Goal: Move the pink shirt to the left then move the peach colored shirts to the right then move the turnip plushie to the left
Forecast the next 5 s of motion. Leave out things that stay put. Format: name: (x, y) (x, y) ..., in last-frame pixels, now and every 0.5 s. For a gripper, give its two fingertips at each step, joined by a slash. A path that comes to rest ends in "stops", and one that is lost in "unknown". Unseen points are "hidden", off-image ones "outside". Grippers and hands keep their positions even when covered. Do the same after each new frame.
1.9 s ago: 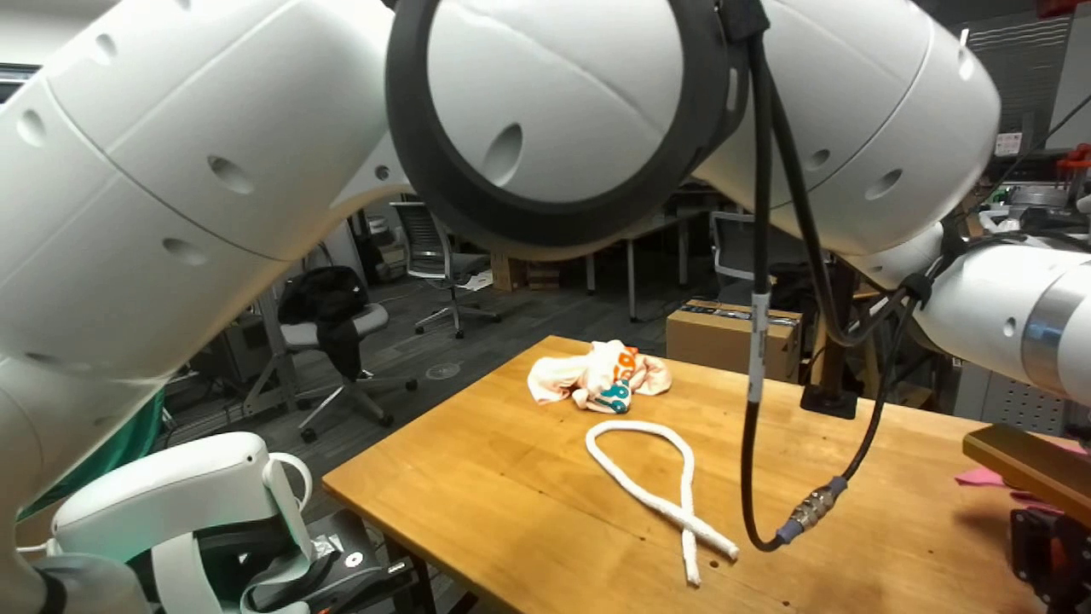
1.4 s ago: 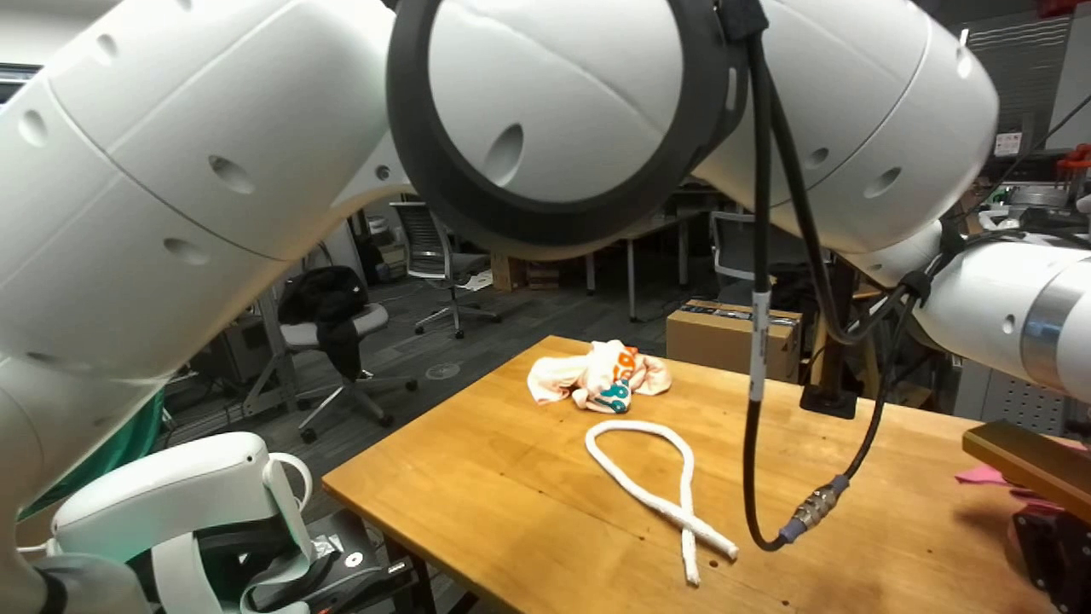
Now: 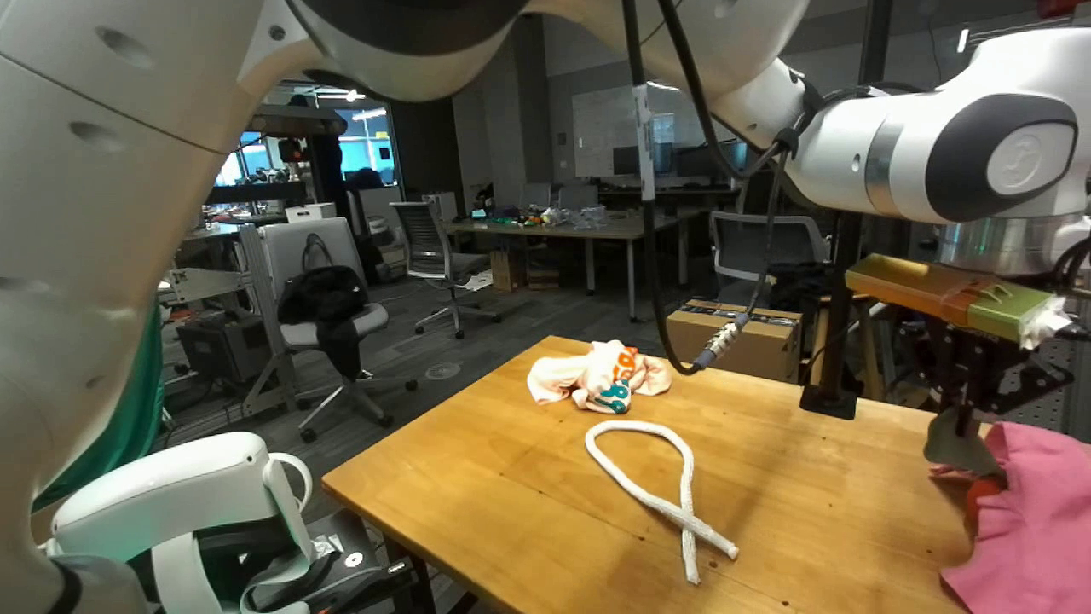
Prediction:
pink shirt: (1048, 532) (1023, 530) stops
red turnip plushie with green leaves: (977, 478) (945, 495) (934, 501) stops
gripper: (970, 436)/(952, 427) (909, 345)/(893, 340) (906, 316)/(891, 312) (940, 411)/(872, 390) (945, 475)/(855, 439) (991, 474)/(892, 444) (992, 439)/(896, 421) (1014, 424)/(917, 417) (1067, 434)/(962, 435) outside/(985, 442) outside/(999, 442)

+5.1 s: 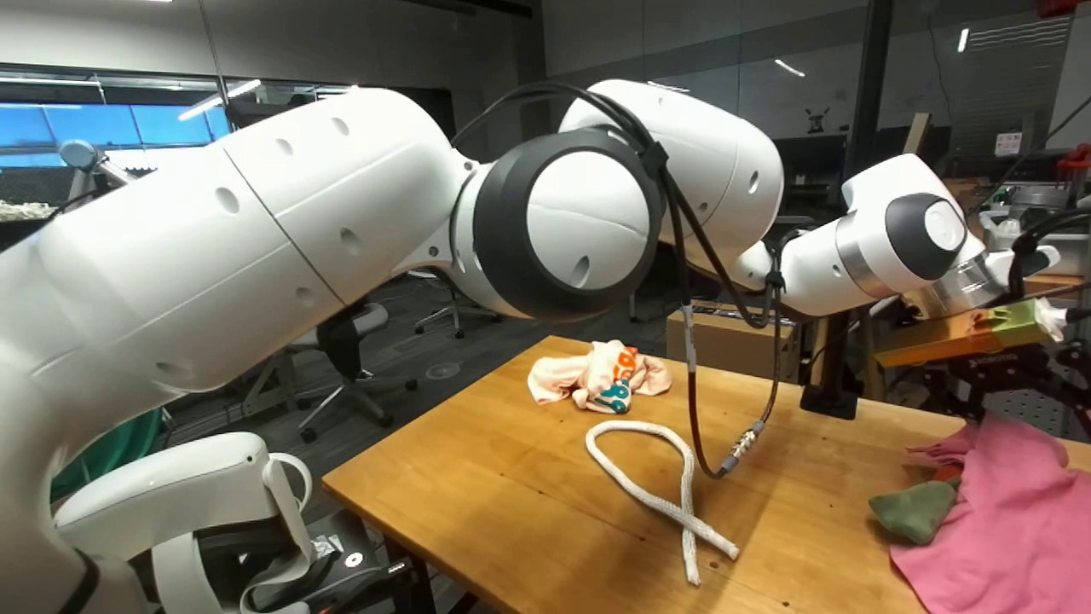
pink shirt: (1014, 529) (1016, 522) (1025, 515) (1034, 510) (1043, 535) (1044, 559) (1048, 581) (1051, 586) (1055, 590) stops
red turnip plushie with green leaves: (934, 501) (937, 500) (949, 497) (961, 495) (976, 502) (981, 515) (988, 534) (994, 540) (999, 547) stops
gripper: outside/(1005, 444) outside/(1060, 456) outside/(1083, 442) outside outside outside outside outside outside outside/(1061, 588) outside/(1017, 487)

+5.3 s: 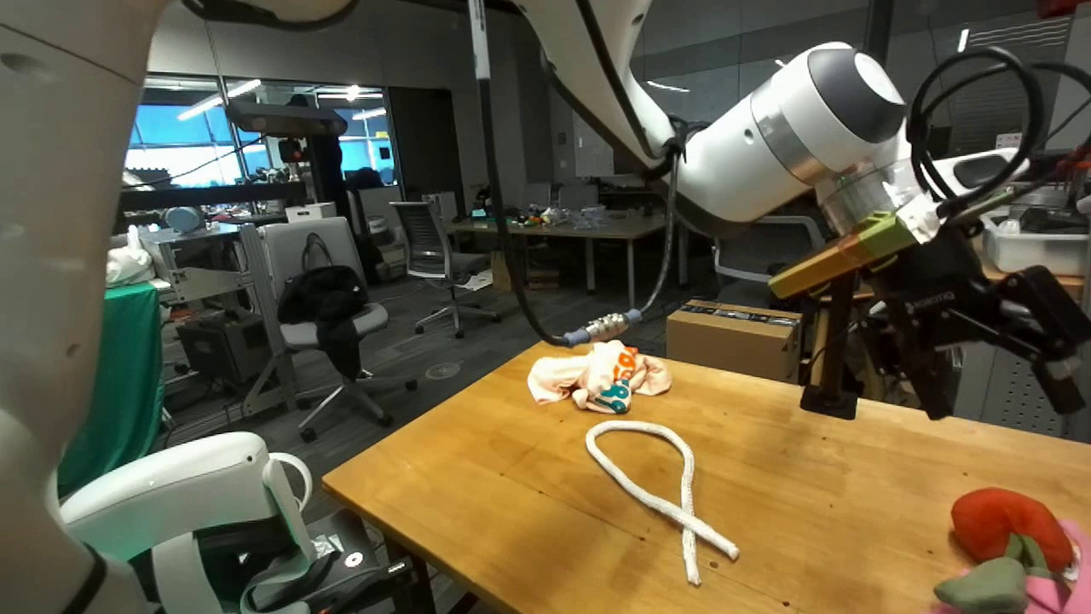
gripper: (1077, 412)/(952, 419) (977, 369)/(862, 374) (996, 407)/(864, 400) (1062, 420)/(919, 413) outside/(963, 424) outside/(970, 420) (1080, 453)/(955, 432) (1037, 473)/(925, 451) (1019, 504)/(913, 480) (1024, 521)/(918, 498) (1037, 524)/(928, 501)

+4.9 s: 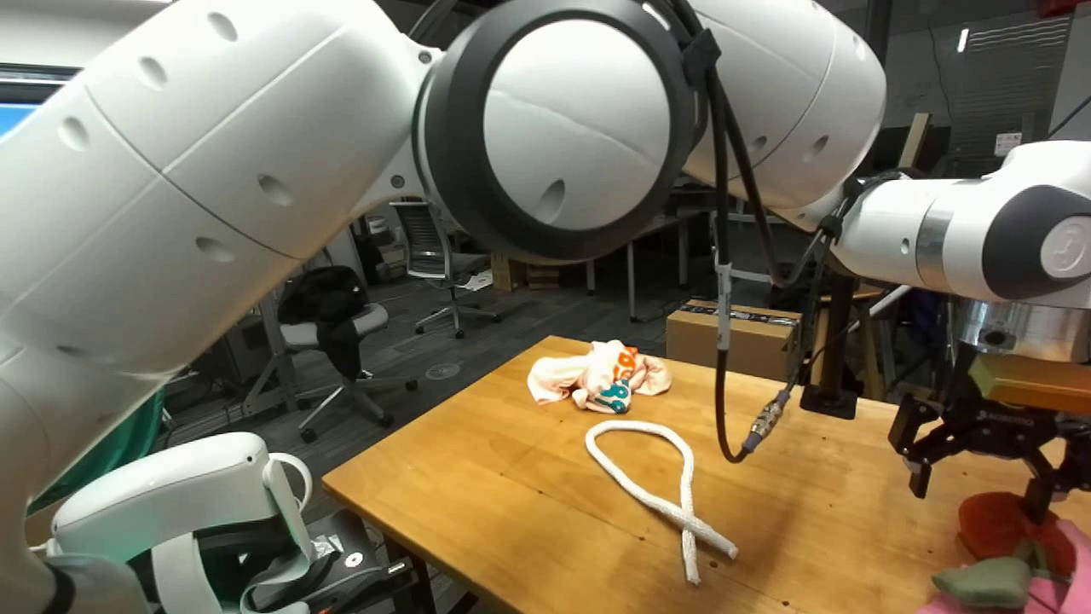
pink shirt: (1053, 595) (1059, 595) (1062, 597) (1062, 599) (1062, 599) (1059, 597) (1045, 597) (1028, 598) stops
red turnip plushie with green leaves: (1006, 551) (1013, 553) (1018, 557) (1019, 562) (1018, 570) (1012, 561) (992, 520) (965, 463) (936, 438) (904, 440) (876, 442)
gripper: (1032, 522)/(924, 499) (1064, 546)/(948, 521) (1074, 557)/(954, 531) (1072, 568)/(983, 548) (1048, 568)/(1023, 562) (1044, 558)/(1025, 554) (1031, 493)/(1013, 490) (989, 416)/(973, 415) (934, 385)/(921, 384) (916, 378)/(895, 374) (945, 379)/(873, 368)

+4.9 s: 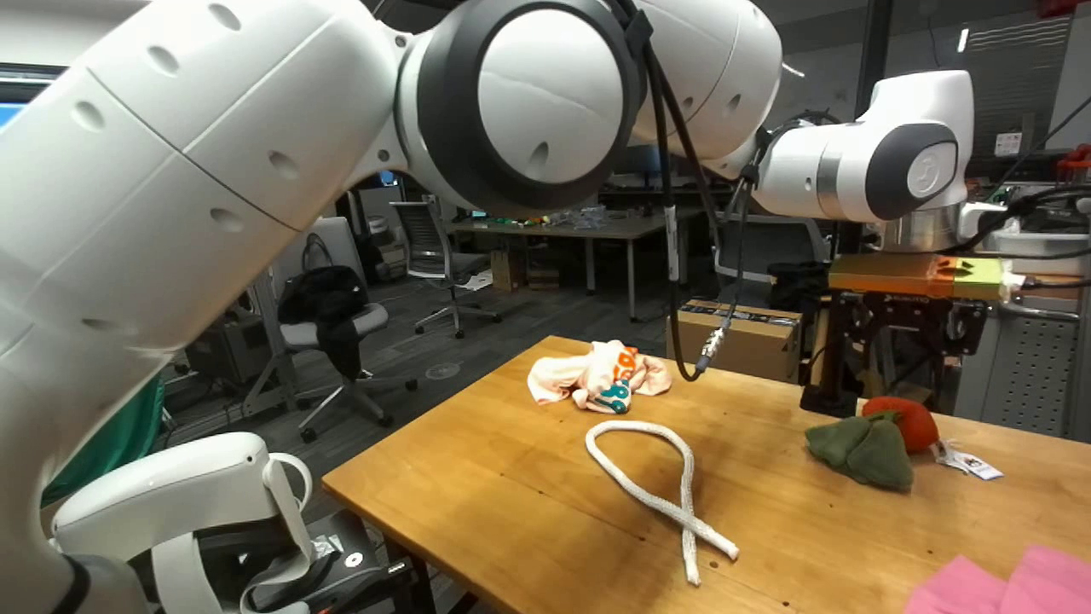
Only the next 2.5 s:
gripper: (940, 380)/(875, 369) (972, 368)/(877, 359) (911, 286)/(805, 282) (857, 188)/(741, 196) (828, 130)/(712, 153) (787, 161)/(676, 180)

